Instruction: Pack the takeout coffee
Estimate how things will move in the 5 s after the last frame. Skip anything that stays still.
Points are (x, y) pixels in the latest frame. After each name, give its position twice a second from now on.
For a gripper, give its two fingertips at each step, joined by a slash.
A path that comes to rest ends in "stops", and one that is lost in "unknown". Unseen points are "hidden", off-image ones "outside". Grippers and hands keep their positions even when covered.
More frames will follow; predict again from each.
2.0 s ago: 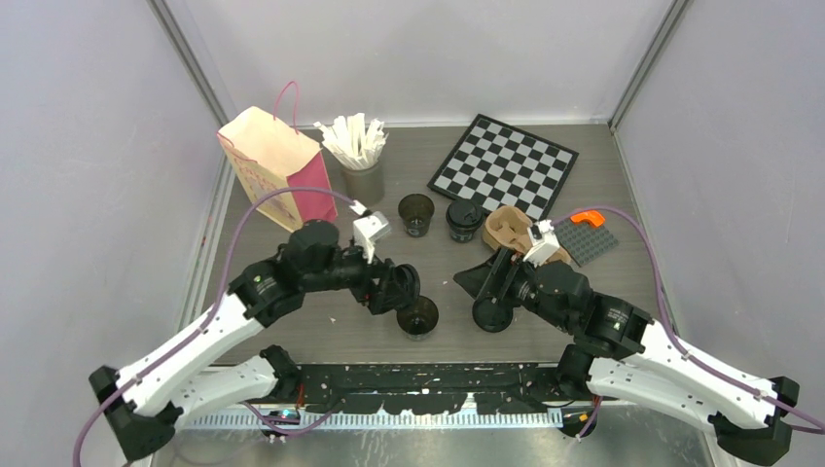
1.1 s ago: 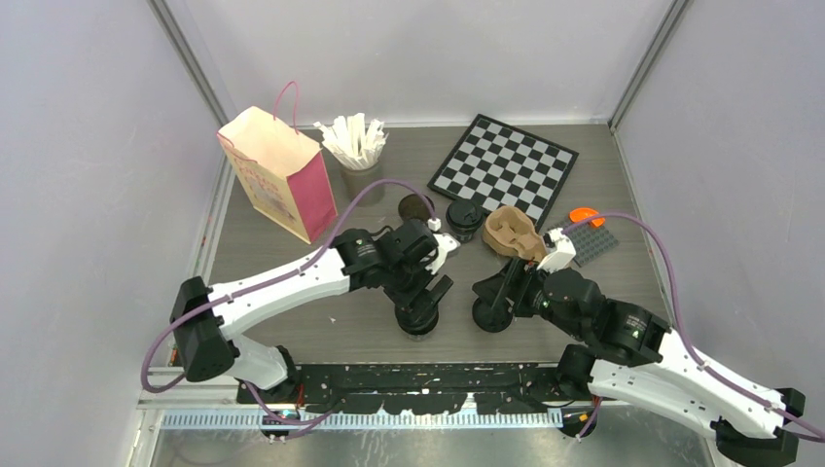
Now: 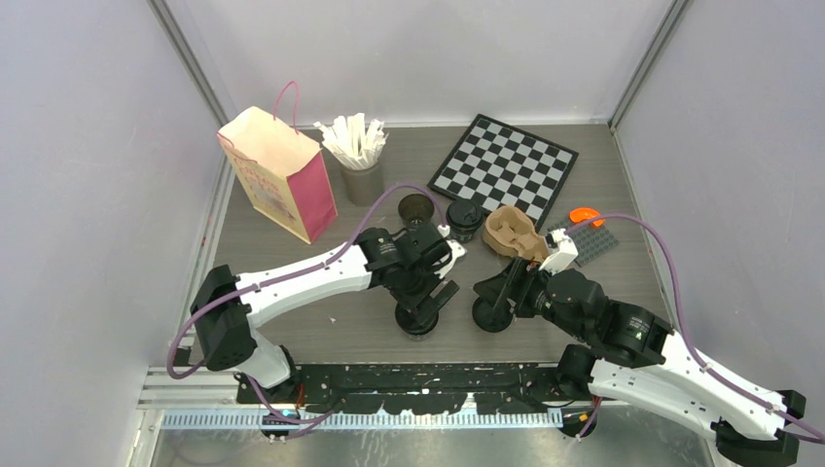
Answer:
robot's left gripper: (405, 296)/(429, 320) (404, 295)/(430, 321) (403, 273)/(434, 302) (363, 280)/(392, 287) (379, 296)/(399, 297) (381, 299)/(400, 300) (392, 304)/(406, 305) stops
robot's right gripper: (475, 286)/(502, 289) (476, 286)/(503, 288) (469, 291)/(495, 293) (429, 301)/(458, 299) (414, 300)/(447, 296) (414, 305)/(445, 300) (423, 311)/(446, 307) (432, 307)/(449, 304) (427, 304)/(454, 297) (426, 299)/(447, 294) (423, 299)/(445, 295)

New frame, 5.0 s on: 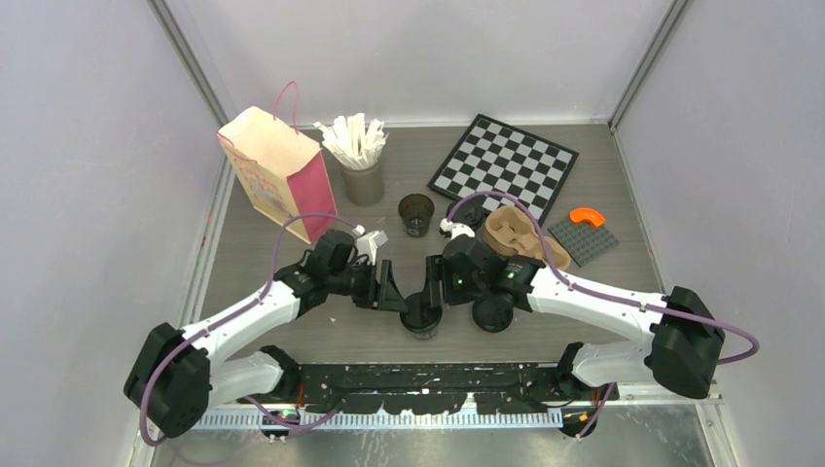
robot's right gripper: (423, 299)/(445, 295) (434, 299)/(456, 296) (436, 313)/(445, 313) (431, 312)/(438, 312) (431, 312)/(445, 311) (432, 304)/(441, 304) (431, 308)/(436, 308) (432, 311)/(435, 311) (428, 311)/(431, 312) (437, 307)/(453, 306) (428, 317)/(443, 316)

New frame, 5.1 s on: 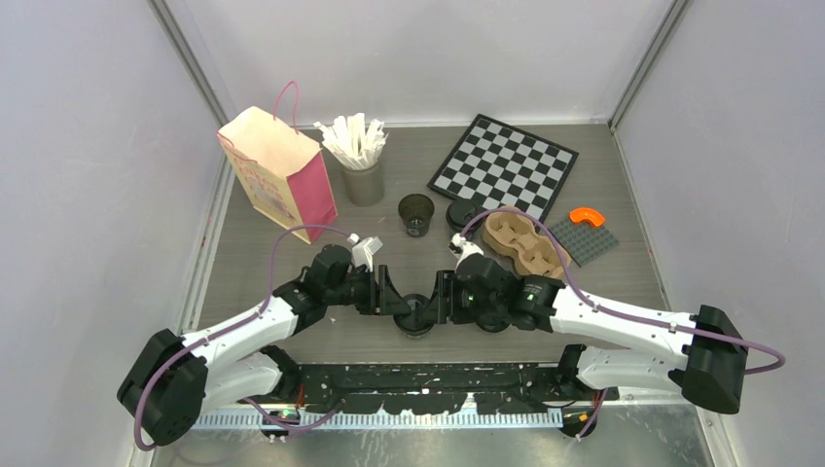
black cup lid: (414, 313) (414, 313) (414, 313) (415, 313) (417, 313) (418, 313) (418, 313) (419, 313) (421, 312) (428, 303) (459, 267)
dark coffee cup: (414, 317) (414, 317) (414, 317) (415, 317) (417, 317) (418, 317) (418, 317) (419, 317) (421, 316) (428, 308) (459, 273)
robot's left gripper: (399, 307)/(409, 308) (399, 307)/(409, 308) (399, 308)/(409, 308) (402, 306)/(412, 307) (397, 290)/(415, 293) (329, 256)/(364, 266) (309, 273)/(344, 283) stops
robot's right gripper: (423, 317)/(439, 316) (420, 323)/(433, 323) (421, 326)/(430, 327) (429, 317)/(444, 318) (426, 307)/(455, 300) (411, 308)/(441, 288) (400, 313)/(428, 288) (400, 316)/(428, 291) (403, 316)/(428, 293) (411, 308)/(437, 287) (443, 265)/(473, 253)

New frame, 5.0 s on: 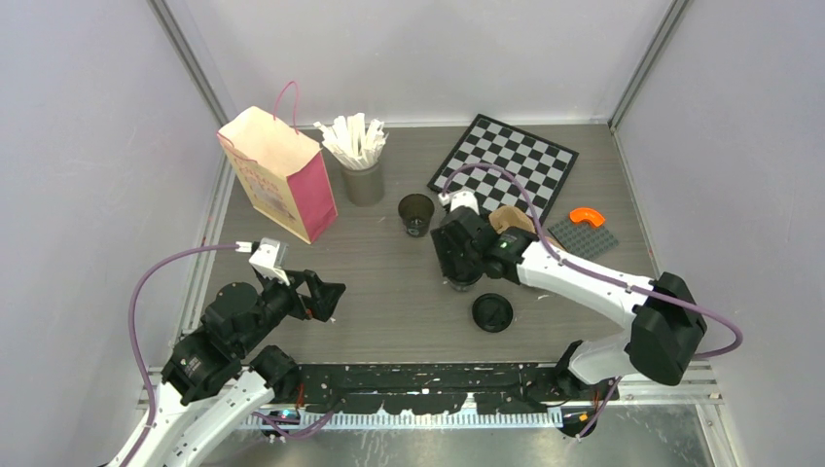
black cup lid: (462, 263) (476, 255) stops
dark coffee cup: (462, 270) (475, 259) stops
pink and tan paper bag: (278, 175) (278, 175) (278, 175) (278, 175) (278, 175) (278, 175) (278, 175) (278, 175) (283, 183) (292, 198) (299, 220)
robot's left gripper: (308, 273)/(343, 283) (308, 273)/(343, 283) (307, 273)/(343, 283) (296, 272)/(336, 276) (275, 234)/(321, 232) (229, 161)/(272, 143) (229, 163)/(268, 144) (251, 164)/(275, 147) (252, 178)/(271, 165) (264, 172)/(266, 171) (264, 208)/(265, 207)
robot's right gripper: (446, 262)/(477, 251) (461, 246)/(492, 239) (457, 241)/(493, 232) (471, 236)/(509, 231) (485, 234)/(526, 231) (468, 255)/(504, 255) (472, 241)/(508, 248) (463, 236)/(500, 242) stops

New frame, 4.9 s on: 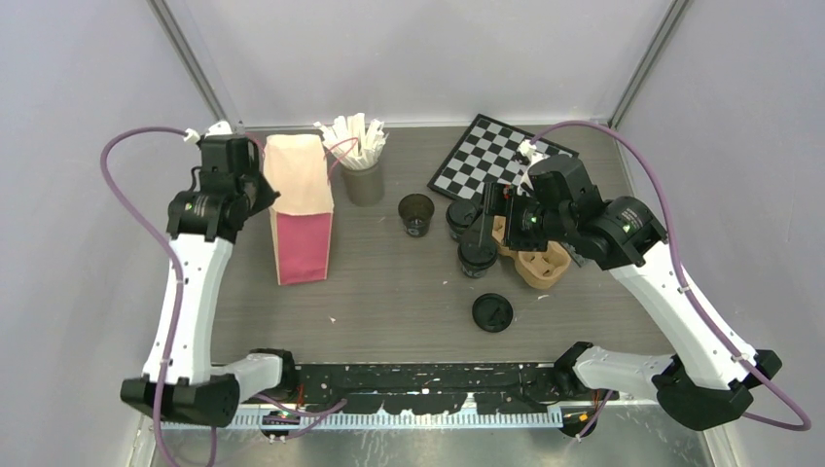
pink and tan paper bag: (299, 209) (315, 247) (334, 272) (346, 264) (367, 257) (381, 257) stops
robot's left gripper: (264, 194)/(265, 194) (284, 241)/(285, 241) (302, 259)/(303, 258) (316, 253)/(316, 252) (343, 237)/(343, 236) (328, 247)/(341, 237) (300, 236)/(331, 230) (292, 250)/(328, 245) (286, 250)/(327, 246) (291, 267)/(330, 262) (294, 269)/(333, 264)
robot's right gripper: (464, 238)/(502, 241) (463, 234)/(500, 234) (460, 230)/(498, 228) (464, 226)/(504, 225) (467, 225)/(507, 222) (468, 224)/(510, 219) (461, 216)/(502, 214) (469, 197)/(509, 195) (496, 203)/(532, 197) (516, 235)/(546, 224) (522, 242)/(543, 234)

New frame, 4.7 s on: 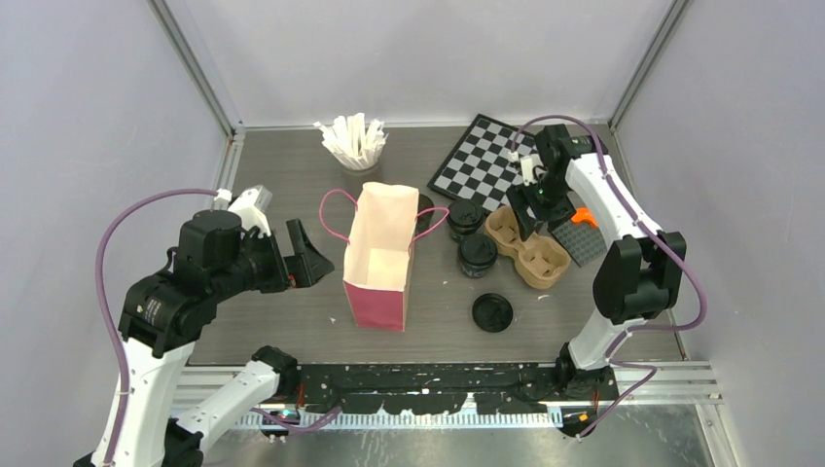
brown pulp cup carrier: (527, 245) (527, 245) (527, 245) (527, 245) (527, 245) (527, 245) (527, 245) (528, 242) (530, 232) (522, 218) (514, 204)
robot's left gripper: (293, 269)/(333, 264) (294, 270)/(334, 264) (296, 271)/(335, 266) (301, 267)/(339, 261) (301, 266)/(339, 261) (299, 267)/(337, 261) (296, 268)/(335, 263) (284, 268)/(325, 260) (284, 265)/(324, 257) (289, 243)/(325, 233) (290, 241)/(326, 230)
robot's right gripper: (523, 240)/(548, 230) (520, 241)/(540, 233) (517, 241)/(535, 234) (518, 246)/(534, 239) (520, 245)/(534, 239) (519, 244)/(535, 237) (521, 245)/(533, 240) (522, 241)/(534, 236) (523, 228)/(536, 224) (513, 162)/(529, 160) (494, 171)/(520, 169)

